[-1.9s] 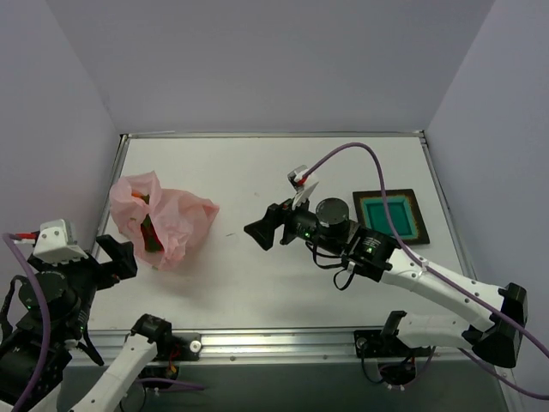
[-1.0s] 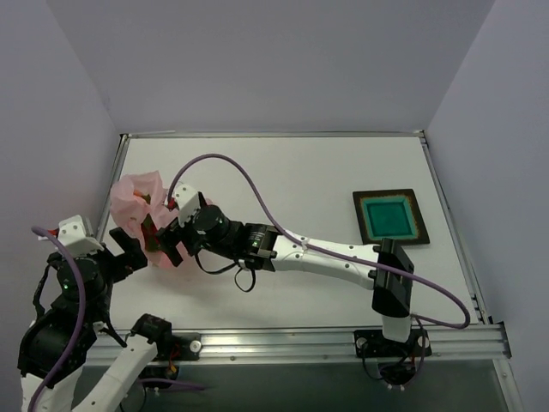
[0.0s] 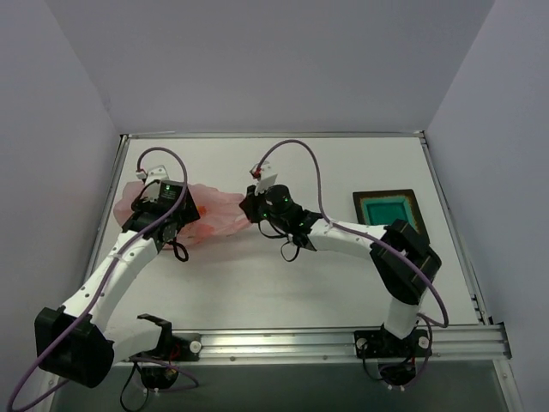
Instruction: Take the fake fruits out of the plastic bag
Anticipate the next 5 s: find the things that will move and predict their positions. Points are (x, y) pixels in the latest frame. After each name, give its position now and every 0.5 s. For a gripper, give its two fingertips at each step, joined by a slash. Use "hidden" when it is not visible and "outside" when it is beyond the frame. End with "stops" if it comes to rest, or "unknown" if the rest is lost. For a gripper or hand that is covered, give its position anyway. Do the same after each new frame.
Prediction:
pink plastic bag: (178, 215) (208, 221) (207, 210) (205, 211) (212, 213) (216, 212) (217, 212) (217, 212) (218, 220) stops
yellow mango: (194, 210) (213, 218) (206, 211) (208, 213) (209, 208) (209, 204) (209, 203) (208, 203) (206, 196) stops
robot's left gripper: (162, 220)/(188, 209) (190, 226)/(207, 222) (212, 217)/(233, 217) (168, 208)/(200, 205) (171, 205)/(171, 205) (174, 229)/(174, 229) (178, 228)/(178, 228) (175, 230)/(175, 230) (177, 238)/(177, 238) stops
robot's right gripper: (239, 204)/(239, 204) (269, 224)/(269, 224) (256, 211)/(256, 211) (254, 207)/(254, 207) (263, 208)/(263, 208) (259, 200)/(281, 195) (226, 202)/(226, 202) (201, 230)/(202, 230) (201, 265)/(216, 252) (180, 227)/(195, 219) (188, 227)/(189, 227)

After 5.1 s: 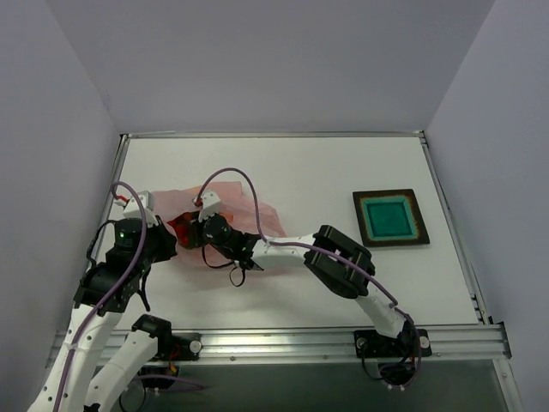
pink plastic bag: (216, 224) (218, 222) (220, 221) (226, 219) (232, 216) (232, 216) (232, 217) (224, 220) (220, 225) (219, 226) (221, 218)
bunch of red lychees with leaves: (189, 229) (197, 228) (229, 214) (310, 201) (395, 194) (403, 209) (399, 216) stops
small sprig of red berries: hidden hidden (182, 210) (183, 211) (184, 213) (184, 213) (184, 214) (184, 221) hidden hidden hidden
yellow mango: (206, 196) (207, 202) (207, 206) (207, 205) (208, 204) (208, 204) (209, 204) (212, 202) (203, 196) (203, 200) (200, 206)
robot's left gripper: (176, 236)/(176, 236) (179, 228)/(179, 228) (177, 223)/(177, 223) (179, 221)/(179, 221) (184, 225)/(184, 225) (185, 225)/(185, 225) (184, 228)/(184, 228) (182, 240)/(182, 240) (180, 248)/(180, 248) (182, 243)/(182, 243) (162, 215)/(183, 210)
robot's right gripper: (188, 226)/(188, 226) (196, 224)/(196, 224) (235, 225)/(235, 225) (365, 171)/(365, 171) (403, 191)/(403, 191) (406, 199)/(420, 215) (389, 180)/(405, 193) (231, 219)/(231, 219) (222, 240)/(222, 240) (197, 218)/(209, 211) (194, 206)/(211, 197)

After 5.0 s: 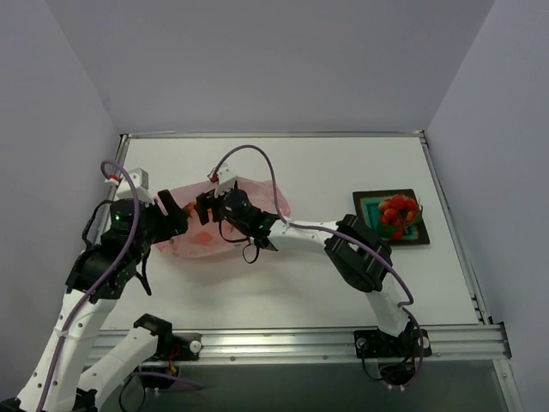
pink plastic bag: (221, 218) (214, 221) (214, 220) (219, 216) (219, 220) (219, 221) (218, 222) (219, 219) (223, 222) (219, 230) (221, 234)
round orange: hidden hidden hidden hidden hidden hidden (208, 238) (234, 227) (243, 227) (242, 238) (241, 240)
yellow mango: (199, 206) (208, 206) (207, 205) (209, 202) (213, 198) (212, 197) (214, 198) (220, 189) hidden (226, 201) (226, 202)
robot's left gripper: (164, 218)/(184, 213) (182, 192)/(206, 191) (190, 193)/(190, 193) (193, 198)/(197, 197) (128, 175)/(147, 160) (144, 213)/(154, 193) (158, 201)/(158, 199) (159, 176)/(159, 176) (167, 180)/(167, 180) (159, 183)/(160, 182) (169, 187)/(188, 179)
robot's right gripper: (194, 206)/(211, 197) (206, 201)/(211, 198) (208, 208)/(213, 205) (218, 216)/(232, 208) (231, 222)/(243, 216) (224, 226)/(236, 218) (220, 227)/(232, 219) (225, 217)/(238, 209) (227, 217)/(242, 209) (225, 235)/(244, 225) (223, 237)/(246, 225)

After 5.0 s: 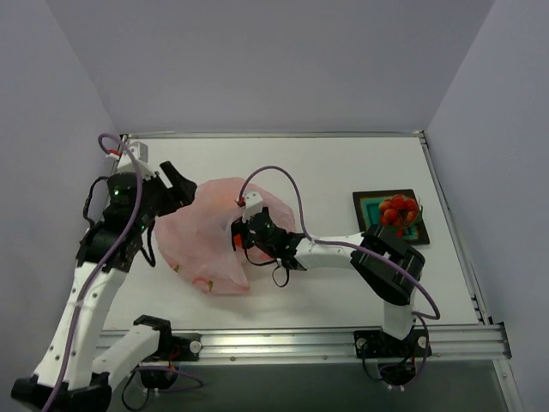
pink plastic bag: (221, 234) (218, 237) (218, 235) (217, 235) (217, 235) (217, 235) (218, 233) (231, 238) (240, 236) (238, 232) (237, 231)
round orange: (241, 240) (244, 242) hidden hidden hidden hidden hidden (244, 249) (239, 230) (224, 232) (213, 231)
yellow mango: (226, 202) (226, 202) (227, 202) (227, 203) (227, 203) (228, 204) (233, 211) (244, 226) (255, 219) stops
robot's left gripper: (170, 190)/(189, 183) (168, 247)/(192, 244) (193, 279)/(216, 278) (233, 279)/(259, 288) (239, 272)/(262, 275) (235, 264)/(259, 266) (225, 251)/(225, 251) (217, 247)/(217, 247) (213, 239)/(213, 239) (199, 230)/(199, 230) (199, 225)/(199, 225)
robot's right gripper: (223, 237)/(246, 224) (225, 239)/(250, 228) (225, 236)/(249, 226) (226, 235)/(243, 228) (225, 235)/(242, 228) (223, 238)/(240, 230) (225, 239)/(241, 231) (230, 257)/(245, 246) (235, 232)/(249, 222) (217, 246)/(223, 231) (210, 258)/(207, 236)

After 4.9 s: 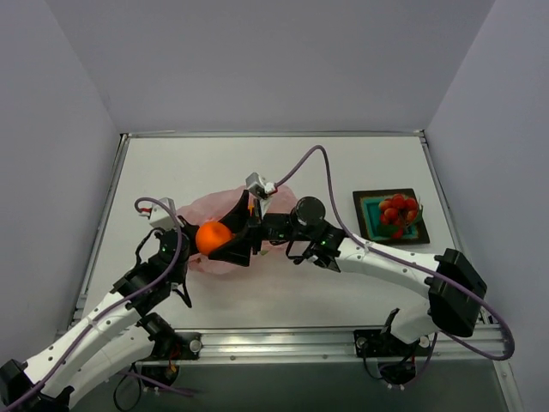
pink plastic bag: (238, 230) (236, 234) (238, 236) (241, 238) (242, 239) (242, 239) (242, 239) (240, 239) (235, 240) (231, 240) (230, 240)
round orange: (214, 239) (212, 201) (310, 201) hidden hidden hidden hidden (370, 202) stops
yellow mango: (253, 215) (257, 220) (256, 220) (255, 220) (255, 221) (255, 221) (255, 221) (255, 221) (258, 223) (253, 225) (251, 226)
robot's left gripper: (199, 226)/(199, 226) (198, 223)/(198, 223) (208, 222)/(208, 222) (213, 223)/(213, 223) (217, 225)/(217, 225) (216, 225)/(216, 225) (215, 226)/(215, 226) (212, 229)/(212, 229) (207, 237)/(207, 237) (206, 245)/(206, 245) (206, 245)/(206, 245)
robot's right gripper: (209, 257)/(209, 237) (195, 217)/(197, 196) (326, 179)/(345, 181) (351, 205)/(370, 212) (357, 191)/(374, 200) (354, 186)/(377, 200) (331, 179)/(335, 180) (241, 238)/(242, 237) (241, 241)/(243, 240) (222, 231)/(240, 227) (230, 232)/(230, 232)

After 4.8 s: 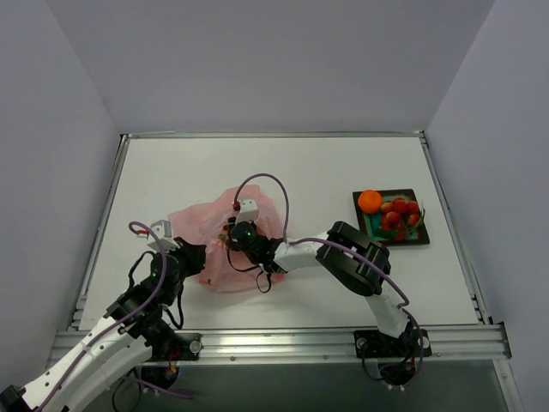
pink plastic bag: (229, 239) (232, 240) (233, 239) (234, 239) (235, 239) (235, 239) (235, 239) (235, 238) (235, 235) (236, 228) (235, 219)
small sprig of red berries: (232, 235) (238, 239) (252, 243) hidden hidden hidden hidden (374, 227) (374, 227) (374, 227) hidden
yellow mango: (250, 227) (252, 225) (253, 222) (253, 221) (251, 221) (251, 221) (251, 221) (251, 221) (249, 218) (247, 215) (241, 197)
robot's left gripper: (205, 245)/(205, 245) (208, 242)/(208, 242) (208, 234)/(208, 234) (206, 231)/(206, 231) (212, 233)/(212, 233) (215, 234)/(215, 234) (215, 234)/(215, 234) (214, 227)/(214, 227) stops
robot's right gripper: (229, 233)/(232, 232) (231, 231)/(231, 231) (252, 251)/(252, 251) (329, 196)/(329, 196) (370, 215)/(370, 215) (371, 221)/(378, 224) (354, 208)/(372, 217) (268, 227)/(270, 226) (243, 242)/(244, 240) (236, 222)/(251, 209) (234, 214)/(251, 198)

